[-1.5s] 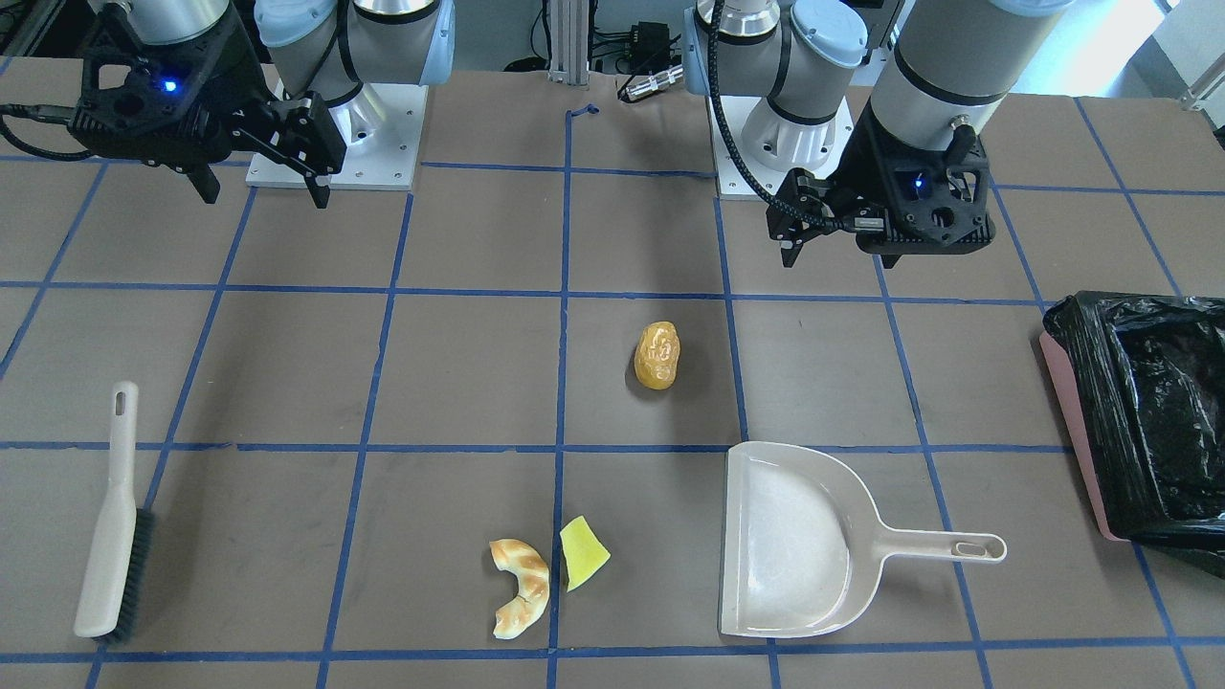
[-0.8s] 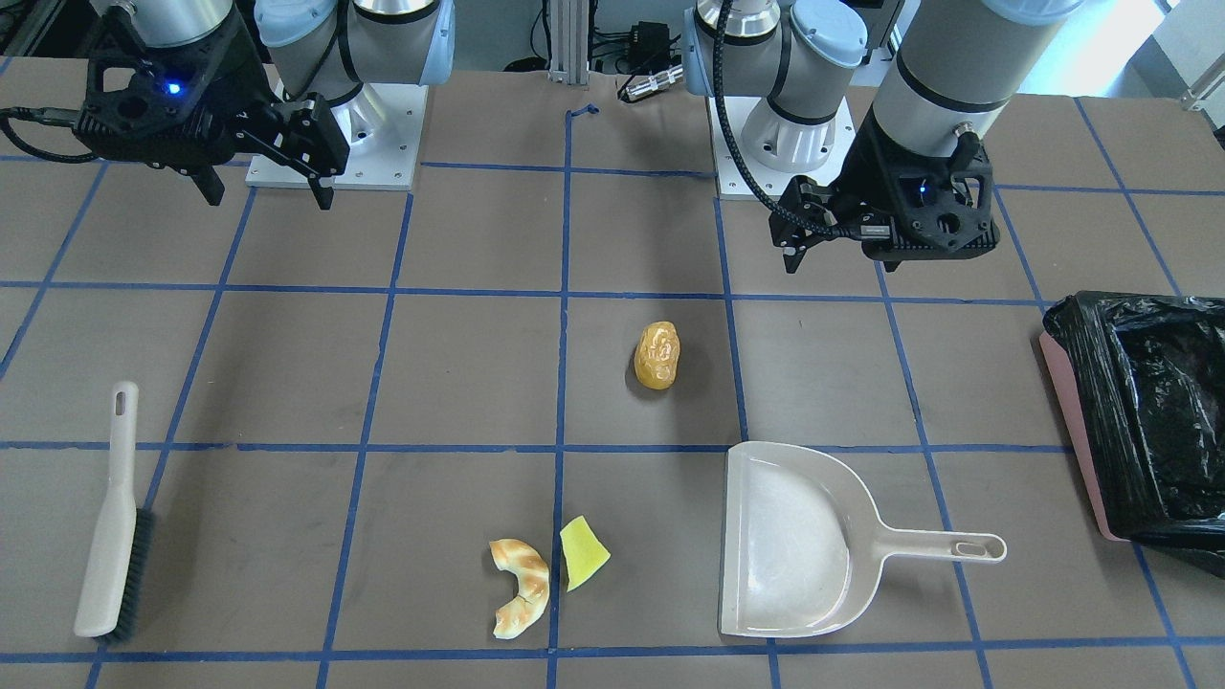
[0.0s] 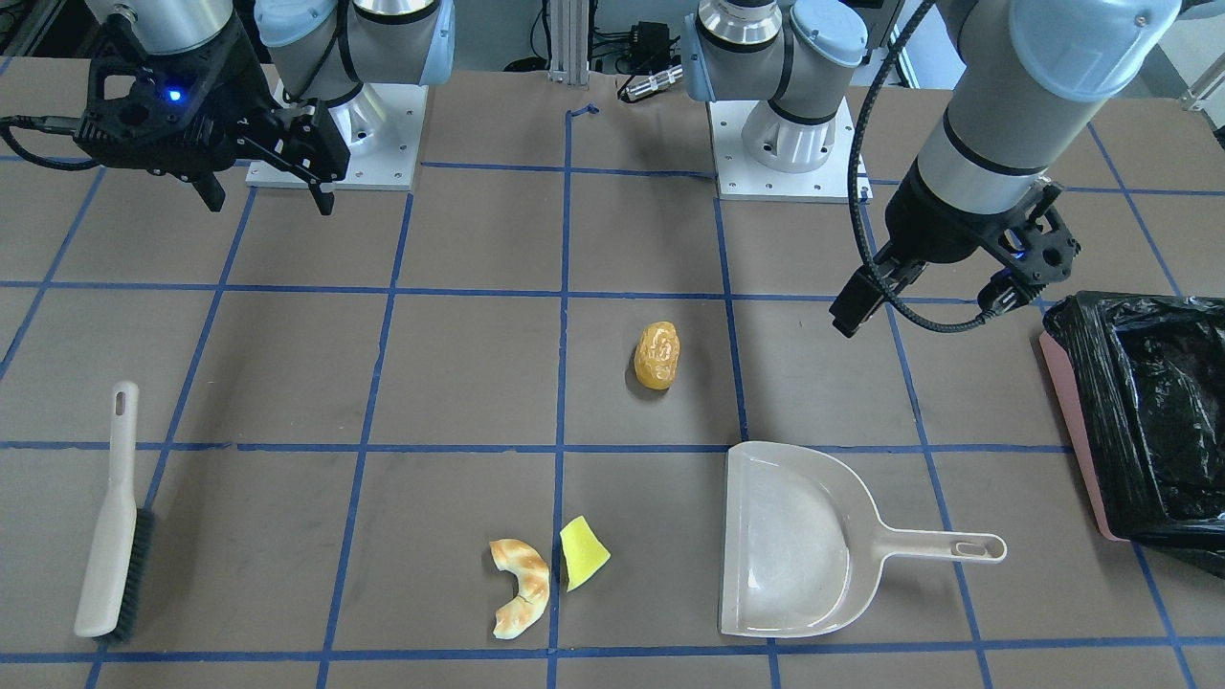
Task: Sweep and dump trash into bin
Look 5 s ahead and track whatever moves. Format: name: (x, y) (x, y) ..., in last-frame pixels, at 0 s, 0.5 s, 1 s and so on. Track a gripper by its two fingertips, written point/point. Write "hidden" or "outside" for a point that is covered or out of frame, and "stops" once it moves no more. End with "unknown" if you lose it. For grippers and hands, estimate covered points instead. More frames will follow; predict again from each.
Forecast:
robot's left gripper: (899, 282)/(845, 332) (913, 304)/(891, 373) (952, 358)/(950, 439) (991, 452)/(998, 542) (986, 508)/(998, 597) (958, 504)/(969, 586) (949, 508)/(962, 587) (927, 514)/(936, 583) (917, 514)/(924, 566) (921, 530)/(925, 558) (930, 546)/(936, 575)
robot's right gripper: (327, 210)/(227, 206) (329, 228)/(231, 225) (292, 266)/(194, 265) (239, 322)/(144, 326) (197, 374)/(105, 382) (169, 406)/(80, 414) (152, 434)/(67, 443) (151, 435)/(68, 442) (165, 425)/(88, 432) (166, 423)/(98, 429) (163, 426)/(103, 431)

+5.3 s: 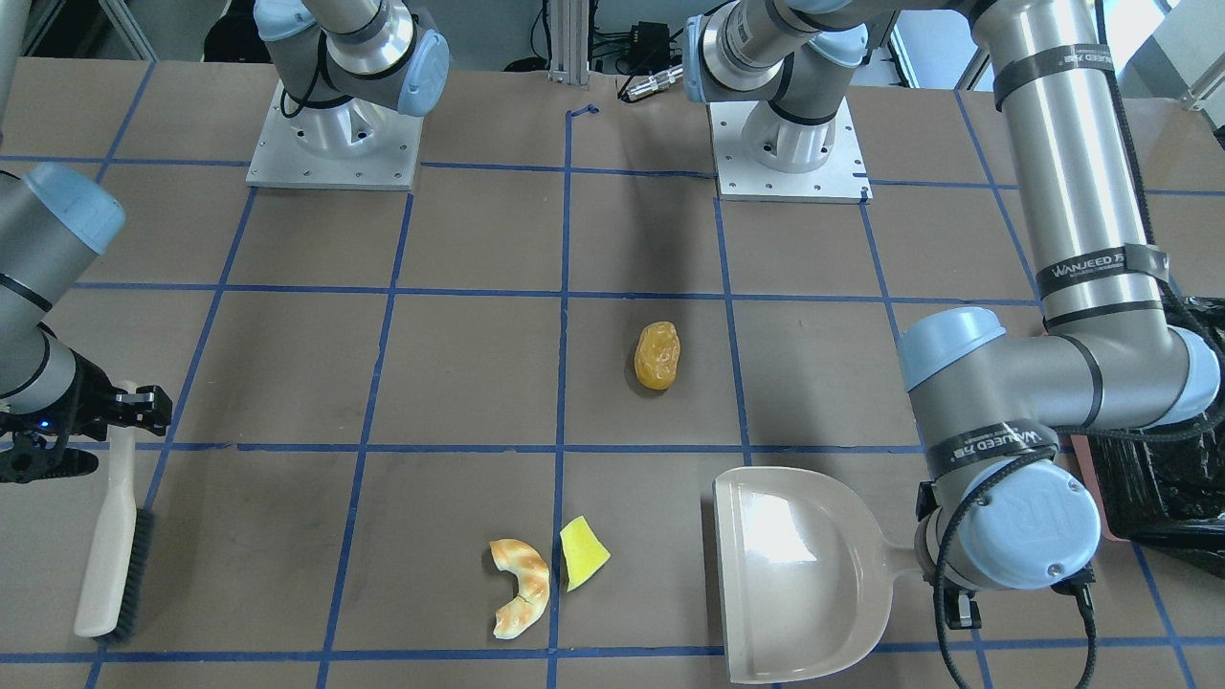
white hand brush: (115, 522) (113, 523) (110, 524) (127, 528) (169, 533) (251, 530) (334, 526) (389, 529) (428, 536) (470, 534) (514, 528)
white dustpan: (827, 572) (788, 576) (749, 580) (720, 580) (704, 578) (699, 577) (695, 576) stops
curved croissant: (521, 588) (521, 588) (521, 588) (521, 588) (521, 588) (521, 588) (521, 588) (521, 588) (521, 588) (523, 586) (555, 590)
robot's left gripper: (926, 545)/(932, 575) (879, 544)/(885, 573) (850, 545)/(857, 575) (814, 544)/(821, 574) (797, 543)/(803, 572) (788, 541)/(794, 570) stops
robot's right gripper: (161, 428)/(105, 432) (150, 431)/(114, 434) (142, 431)/(118, 433) (152, 435)/(128, 436) (200, 440)/(176, 441) (284, 436)/(261, 436) (362, 429)/(341, 428) (425, 428)/(404, 427) (454, 441)/(433, 440) (499, 443)/(478, 441) (538, 431)/(518, 429)

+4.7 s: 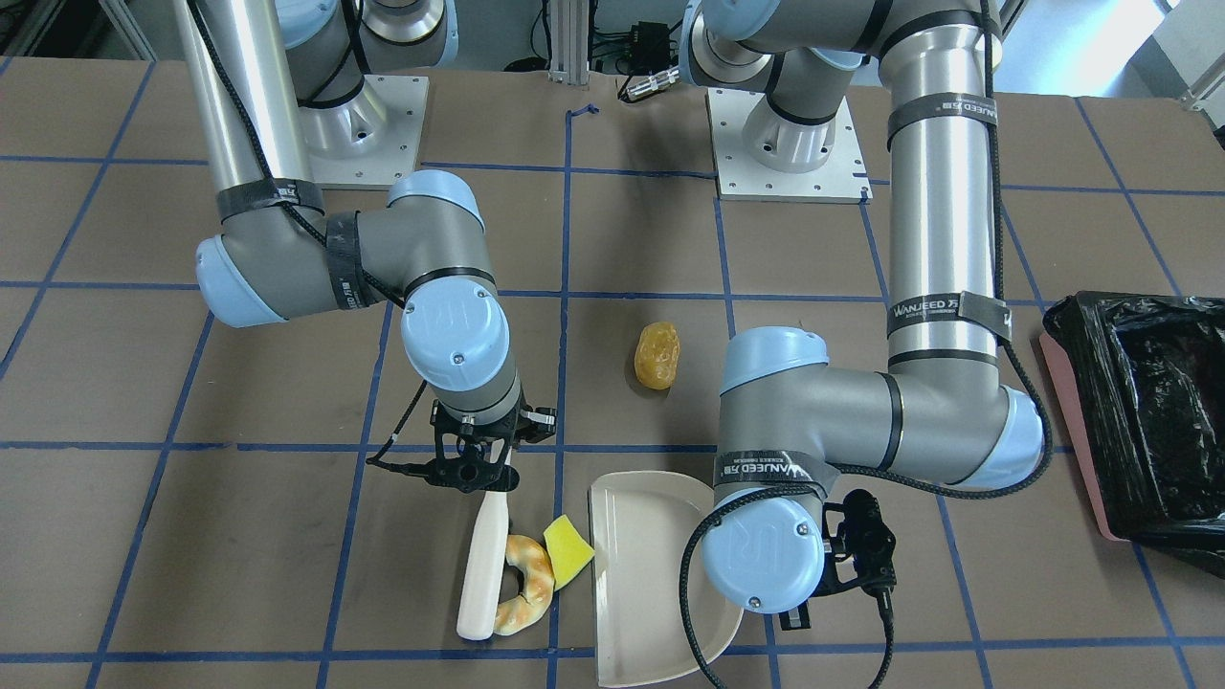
white hand brush: (488, 532) (532, 526) (576, 520) (586, 511) (564, 498) (541, 485) (524, 425) (509, 368) (531, 350) (552, 332) (558, 327)
white dustpan: (693, 576) (687, 576) (681, 576) (669, 577) (653, 578) (638, 580) (684, 561) (728, 538) (758, 464) (788, 391) (799, 376)
curved croissant: (524, 586) (576, 593) (627, 601) (647, 606) (635, 608) (625, 610) (670, 590) (715, 566) (745, 493) (775, 419) (788, 402)
yellow sponge piece: (569, 551) (609, 545) (650, 539) (666, 540) (657, 548) (650, 555) (690, 535) (730, 511) (760, 444) (790, 376) (799, 361)
robot's left gripper: (787, 540)/(793, 569) (785, 539)/(791, 568) (779, 540)/(785, 569) (761, 547)/(765, 577) (733, 568)/(733, 598) (742, 575)/(742, 605) (772, 577)/(773, 608) (840, 529)/(843, 561) (889, 449)/(890, 479) (891, 385)/(890, 412) (896, 363)/(896, 388)
robot's right gripper: (513, 439)/(493, 437) (557, 425)/(537, 423) (609, 426)/(590, 423) (636, 421)/(616, 418) (610, 413)/(590, 410) (574, 379)/(552, 376) (544, 312)/(522, 310) (536, 274)/(515, 273) (558, 251)/(539, 248) (580, 252)/(561, 250) (579, 253)/(561, 251)

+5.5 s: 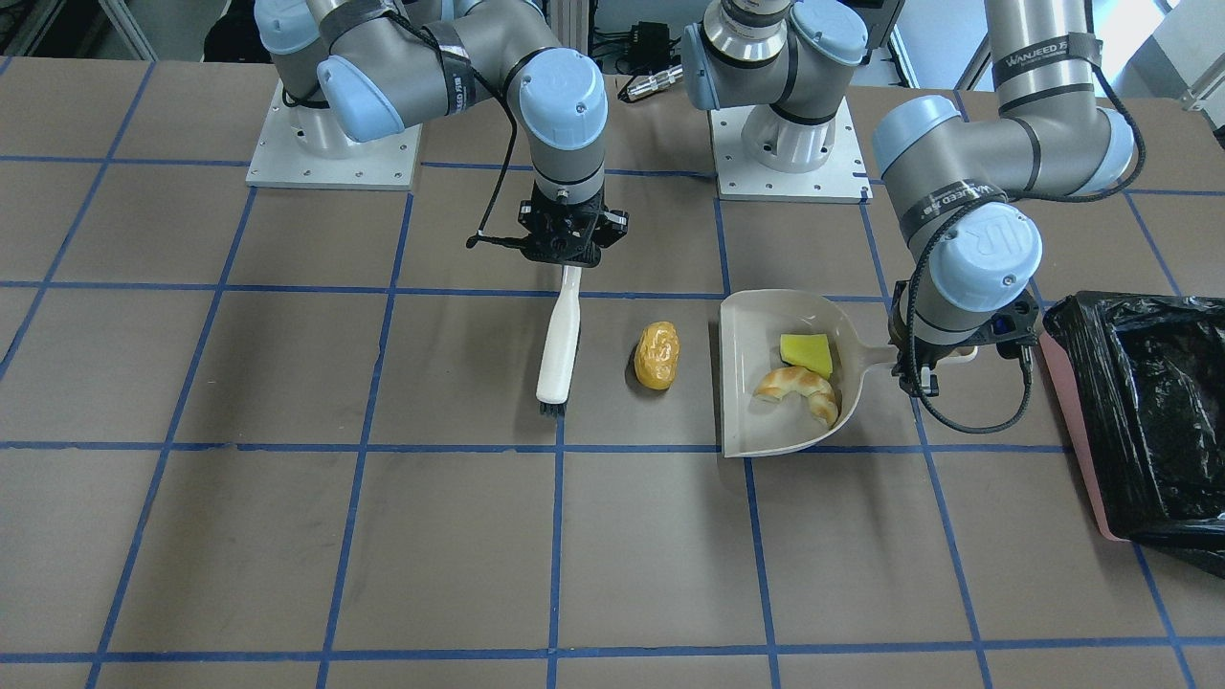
white hand brush: (561, 325) (576, 323) (603, 326) (636, 334) (655, 337) (652, 332) (633, 325) (595, 315) (556, 305) (460, 349) (335, 382)
white dustpan: (808, 369) (780, 368) (764, 367) (754, 366) (737, 368) (710, 375) (693, 381) (689, 386) (685, 390) (732, 397) (812, 398)
golden-brown potato: (656, 356) (656, 356) (667, 356) (683, 356) (689, 360) (678, 368) (667, 370) (657, 364) (647, 358) (689, 362) (763, 360)
curved croissant: (798, 392) (771, 390) (755, 387) (746, 384) (733, 386) (713, 394) (700, 401) (693, 406) (687, 411) (731, 420) (809, 421)
yellow sponge piece: (806, 354) (778, 351) (763, 348) (755, 345) (742, 346) (720, 354) (707, 361) (704, 367) (701, 373) (742, 377) (818, 377)
robot's left gripper: (895, 348)/(898, 372) (863, 346)/(867, 370) (844, 337)/(847, 360) (831, 337)/(835, 360) (823, 341)/(827, 364) (792, 358)/(794, 381) (770, 371)/(769, 394) (768, 381)/(766, 404) (776, 392)/(774, 416) (815, 399)/(814, 424) (903, 400)/(904, 426)
robot's right gripper: (584, 251)/(567, 249) (592, 250)/(574, 247) (620, 257)/(603, 254) (654, 262)/(636, 259) (684, 270)/(667, 268) (683, 266)/(666, 264) (643, 244)/(625, 243) (619, 227)/(600, 226) (575, 224)/(555, 222) (508, 253)/(487, 251) (377, 282)/(354, 280)

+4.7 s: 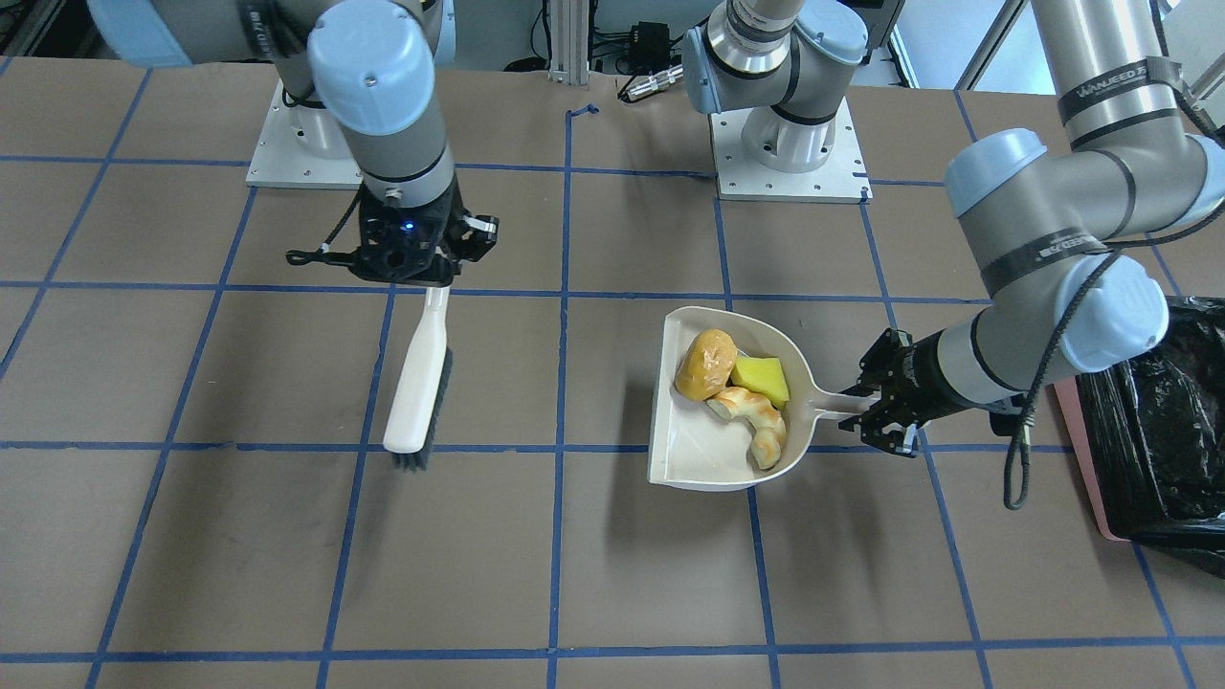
white hand brush: (419, 367) (275, 392) (201, 423) (171, 456) (153, 481) (143, 502) (143, 508) stops
white dustpan: (752, 400) (855, 396) (955, 398) (1053, 404) (1126, 403) (1186, 399) (1208, 390) (1217, 379) stops
golden-brown potato: (706, 364) (803, 358) (898, 360) (992, 366) (1068, 364) (1135, 359) (1175, 355) (1206, 352) (1206, 357) (1178, 368) (1150, 380)
curved croissant: (750, 423) (850, 419) (950, 420) (1049, 425) (1126, 421) (1192, 412) hidden hidden hidden hidden hidden
yellow sponge piece: (760, 379) (858, 375) (955, 375) (1052, 378) (1128, 373) (1194, 364) hidden hidden hidden hidden hidden
robot's left gripper: (845, 400)/(845, 426) (945, 395)/(947, 422) (1051, 394)/(1055, 421) (1147, 396)/(1153, 424) outside outside outside outside outside outside outside
robot's right gripper: (457, 267)/(435, 265) (322, 292)/(298, 290) (237, 311)/(214, 309) (219, 367)/(196, 365) (201, 388)/(178, 387) (182, 413)/(159, 413) (184, 423)/(161, 423) stops

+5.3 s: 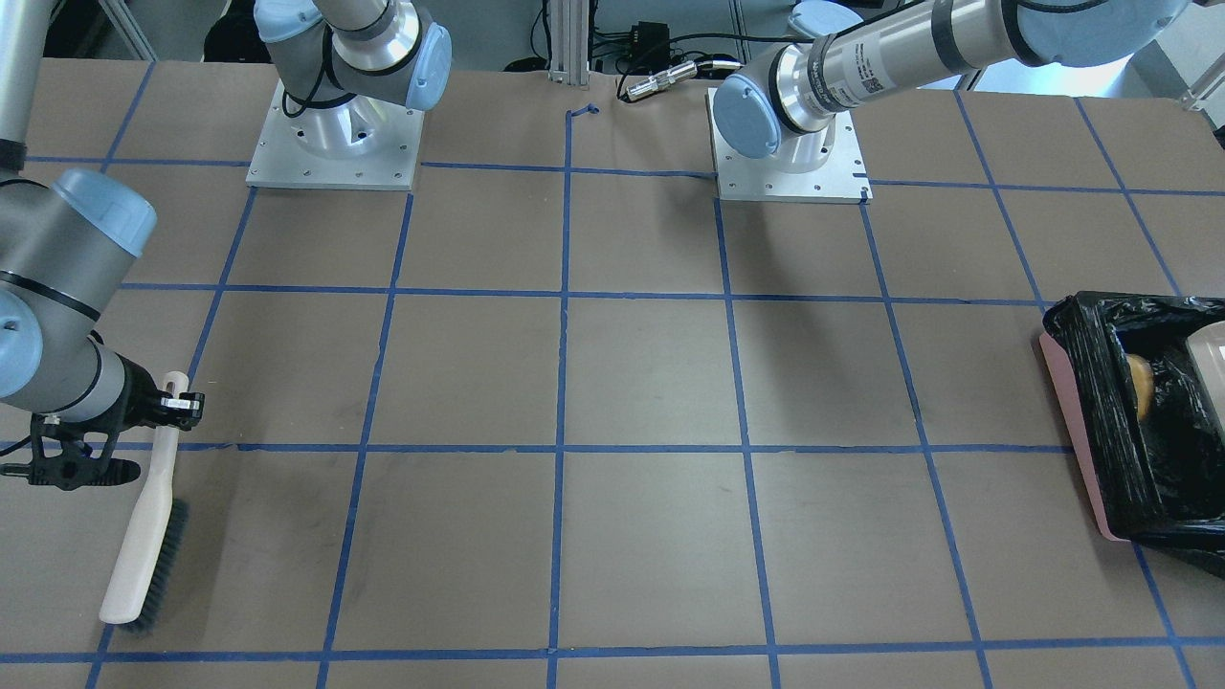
white dustpan: (1219, 373) hidden hidden hidden hidden hidden hidden hidden hidden hidden (1171, 436)
yellow sponge piece: hidden hidden hidden hidden hidden (1212, 404) (1212, 431) (1212, 431) hidden hidden hidden
robot's right gripper: (187, 421)/(165, 421) (190, 422)/(161, 421) (200, 422)/(144, 421) (200, 418)/(120, 416) (181, 400)/(95, 397) (170, 361)/(77, 360) (219, 326)/(123, 326) (263, 281)/(166, 284) (297, 248)/(195, 253) (298, 231)/(196, 233) (320, 236)/(222, 239)

